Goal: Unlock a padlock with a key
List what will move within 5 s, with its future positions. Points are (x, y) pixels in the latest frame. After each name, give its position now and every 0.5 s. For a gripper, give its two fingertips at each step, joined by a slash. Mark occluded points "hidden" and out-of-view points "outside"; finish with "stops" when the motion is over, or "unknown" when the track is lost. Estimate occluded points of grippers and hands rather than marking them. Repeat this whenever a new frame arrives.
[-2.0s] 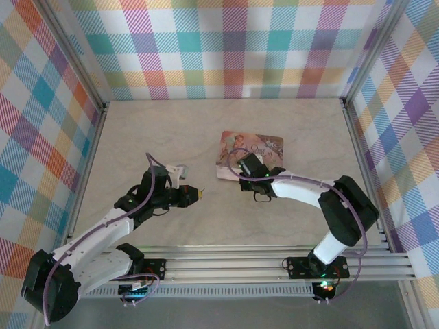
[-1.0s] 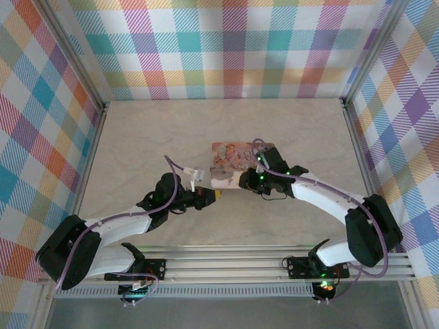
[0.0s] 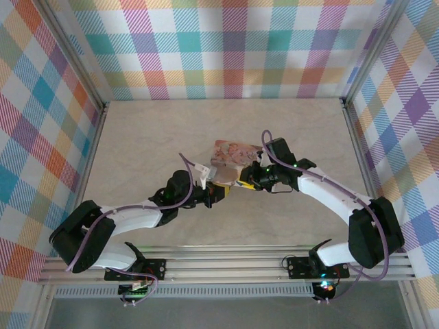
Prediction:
pink illustrated tin box: (242, 165) (243, 165) (244, 164) (244, 163) (246, 162) (247, 161) (248, 160) (251, 161) (255, 166) (260, 170) (261, 171)
small blue padlock: (237, 182) (238, 182) (239, 182) (239, 180) (241, 178) (242, 177) (244, 178) (246, 182) (246, 190) (249, 196) (254, 200)
small silver key: (231, 186) (234, 184) (237, 184) (237, 183) (239, 181) (240, 180) (242, 180) (244, 184) (245, 192) (248, 199) (252, 202)
robot's left gripper: (229, 188)/(229, 188) (232, 187)/(232, 187) (235, 186)/(235, 186) (236, 184)/(236, 184) (237, 182)/(237, 182) (239, 181)/(239, 181) (243, 179)/(243, 179) (246, 186)/(246, 186) (248, 196)/(248, 196) (248, 203)/(248, 203) (251, 204)/(251, 204)
robot's right gripper: (240, 178)/(243, 181) (240, 177)/(243, 179) (240, 176)/(244, 179) (242, 174)/(245, 177) (242, 173)/(245, 176) (243, 173)/(246, 175) (245, 173)/(247, 175) (245, 177)/(251, 182) (245, 185)/(252, 190) (244, 190)/(253, 197) (255, 192)/(265, 200)

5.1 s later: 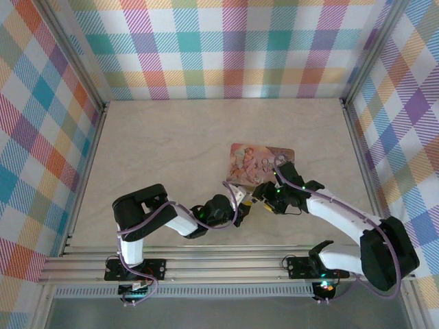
pink illustrated tin box: (261, 171) (261, 171) (261, 172) (262, 172) (264, 171) (266, 170) (270, 171) (272, 171) stops
small blue padlock: (254, 200) (255, 201) (256, 201) (257, 201) (260, 201) (262, 200) (266, 197) (270, 198) (274, 200) (277, 195) (281, 199)
small silver key: (252, 202) (254, 204) (255, 204) (256, 204) (257, 204) (259, 204) (261, 201) (266, 202) (270, 204) (272, 197) (276, 200)
robot's left gripper: (252, 204)/(252, 204) (253, 206)/(253, 206) (253, 206)/(253, 206) (255, 207)/(255, 207) (255, 207)/(256, 209) (244, 197)/(251, 203) (225, 199)/(232, 203) (221, 203)/(228, 207) (218, 203)/(225, 207) (214, 203)/(222, 206) (185, 195)/(207, 203)
robot's right gripper: (256, 194)/(266, 202) (254, 194)/(263, 201) (255, 194)/(262, 200) (258, 196)/(261, 198) (261, 198)/(262, 199) (268, 197)/(269, 198) (273, 188)/(273, 189) (275, 191)/(276, 192) (279, 195)/(280, 196) (282, 189)/(283, 190) (287, 194)/(287, 195)

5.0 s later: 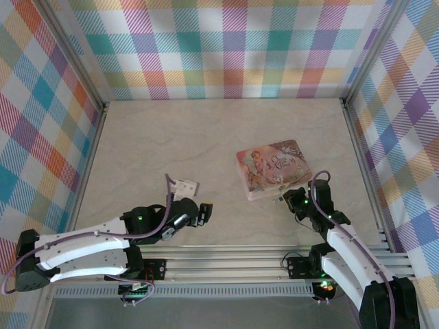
small blue padlock: (281, 199) (281, 189) (266, 183) (220, 197) (186, 207) (179, 208) stops
small silver key: (276, 200) (277, 191) (263, 187) (220, 202) (188, 213) (184, 215) stops
robot's left gripper: (186, 195)/(207, 203) (175, 195)/(201, 203) (170, 200)/(196, 201) (164, 208)/(190, 207) (146, 213)/(173, 208) (144, 210)/(171, 207) (140, 175)/(168, 179) (136, 161)/(162, 162) (134, 167)/(159, 165) (141, 165)/(165, 163) (142, 162)/(166, 162)
robot's right gripper: (287, 193)/(287, 195) (286, 181)/(287, 182) (282, 169)/(283, 170) (212, 188)/(213, 188) (182, 200)/(184, 200) (182, 194)/(191, 194) (221, 153)/(243, 152) (273, 157)/(299, 156) (293, 158)/(317, 159) (294, 153)/(317, 153) (294, 152)/(317, 153)

